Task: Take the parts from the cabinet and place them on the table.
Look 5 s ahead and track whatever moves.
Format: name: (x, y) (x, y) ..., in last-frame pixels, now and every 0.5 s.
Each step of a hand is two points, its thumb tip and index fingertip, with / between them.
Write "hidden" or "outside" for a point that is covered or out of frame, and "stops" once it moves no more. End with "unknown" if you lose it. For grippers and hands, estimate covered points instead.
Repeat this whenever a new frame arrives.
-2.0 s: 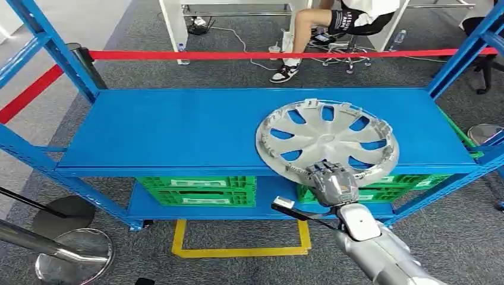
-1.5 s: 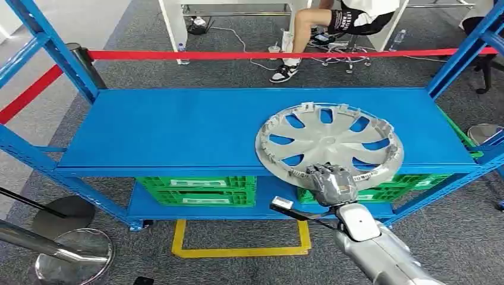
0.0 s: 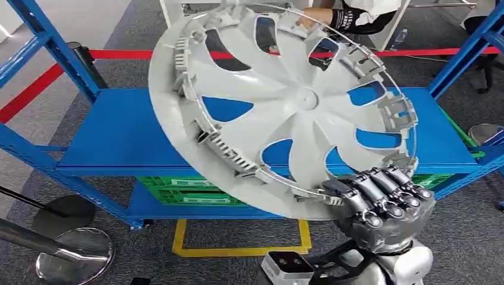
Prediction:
gray plastic wheel cover: (283, 109) (305, 115) (310, 119) (310, 123) (316, 125) (317, 129) (319, 131) (323, 132) (326, 133) (332, 135) (340, 137)
right five-fingered robot hand: (338, 195)/(325, 185) (346, 188)/(335, 178) (346, 185)/(335, 176) (345, 185)/(333, 176) (344, 184)/(332, 174) (344, 184)/(332, 174) (344, 183)/(333, 173) (345, 182)/(334, 172) (345, 181)/(335, 171) (349, 182)/(340, 172) (355, 183)/(346, 174)

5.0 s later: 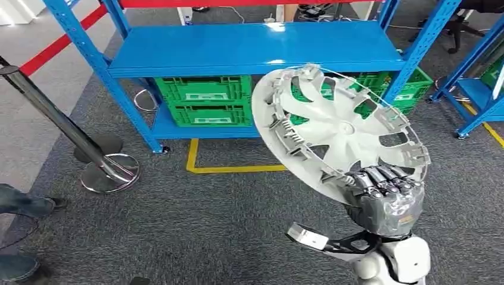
gray plastic wheel cover: (340, 137) (343, 136) (344, 136) (342, 137) (348, 138) (357, 133) (352, 131) (339, 131) (324, 127) (313, 123) (306, 121)
right five-fingered robot hand: (355, 183)/(346, 174) (358, 183)/(349, 174) (359, 184)/(350, 175) (358, 185)/(348, 176) (361, 184)/(352, 175) (364, 178)/(355, 168) (359, 177)/(350, 166) (350, 175)/(341, 165) (340, 170)/(331, 160) (330, 165)/(321, 155) (324, 162)/(315, 153)

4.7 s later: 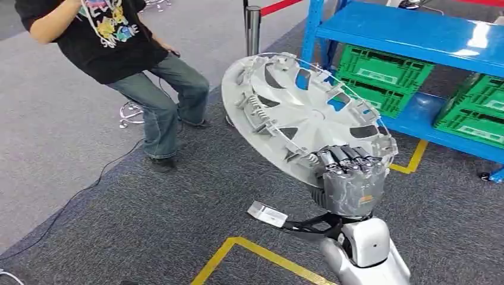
gray plastic wheel cover: (310, 123) (304, 120) (305, 125) (312, 127) (334, 131) (343, 132) (344, 131) (335, 128) (318, 128) (317, 130) (328, 133)
right five-fingered robot hand: (327, 163)/(317, 154) (323, 161)/(313, 152) (324, 165)/(314, 156) (329, 168)/(320, 158) (347, 177)/(338, 167) (355, 178)/(347, 169) (357, 175)/(348, 165) (349, 172)/(340, 162) (334, 167)/(325, 158) (331, 169)/(322, 160) (337, 175)/(328, 165)

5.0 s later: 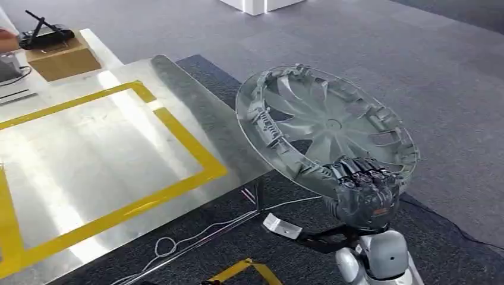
gray plastic wheel cover: (328, 133) (343, 141) (352, 140) (351, 154) (330, 159) (301, 162) (271, 165) (282, 163) (303, 160) (324, 156) (311, 163)
right five-fingered robot hand: (337, 175)/(328, 165) (350, 183)/(339, 174) (355, 180)/(345, 171) (356, 179)/(350, 169) (334, 184)/(325, 174) (304, 190)/(295, 181) (274, 196)/(264, 188) (284, 192)/(275, 183) (305, 186)/(296, 176) (326, 179)/(317, 169) (294, 189)/(300, 163)

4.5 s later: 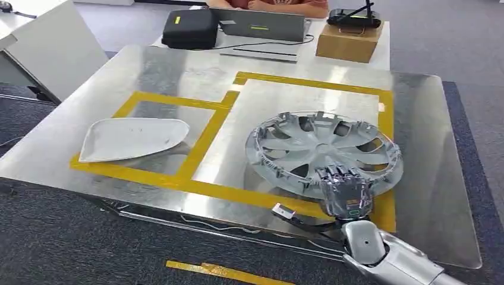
gray plastic wheel cover: (324, 156) (311, 163) (299, 170) (299, 170) (304, 172) (306, 174) (351, 191) (388, 209) (425, 232) (465, 257) (477, 272)
right five-fingered robot hand: (326, 179)/(317, 169) (294, 189)/(300, 163) (262, 198)/(283, 157) (265, 209)/(278, 162) (283, 203)/(302, 155) (291, 200)/(313, 153) (291, 197)/(312, 149) (284, 187)/(309, 139) (256, 176)/(281, 130) (216, 168)/(235, 124) (263, 167)/(283, 123)

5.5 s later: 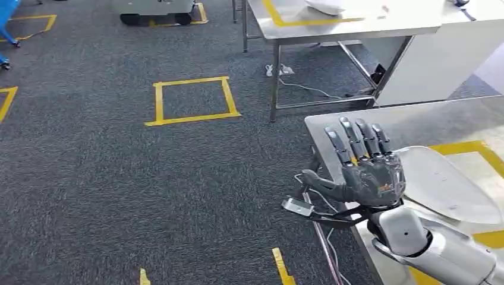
right five-fingered robot hand: (302, 172)/(328, 128) (276, 228)/(280, 184) (310, 205)/(340, 161) (288, 184)/(317, 140) (282, 183)/(305, 139) (266, 165)/(296, 122) (246, 169)/(269, 127) (266, 173)/(286, 134) (297, 179)/(320, 141) (317, 187)/(343, 152) (309, 206)/(327, 176)

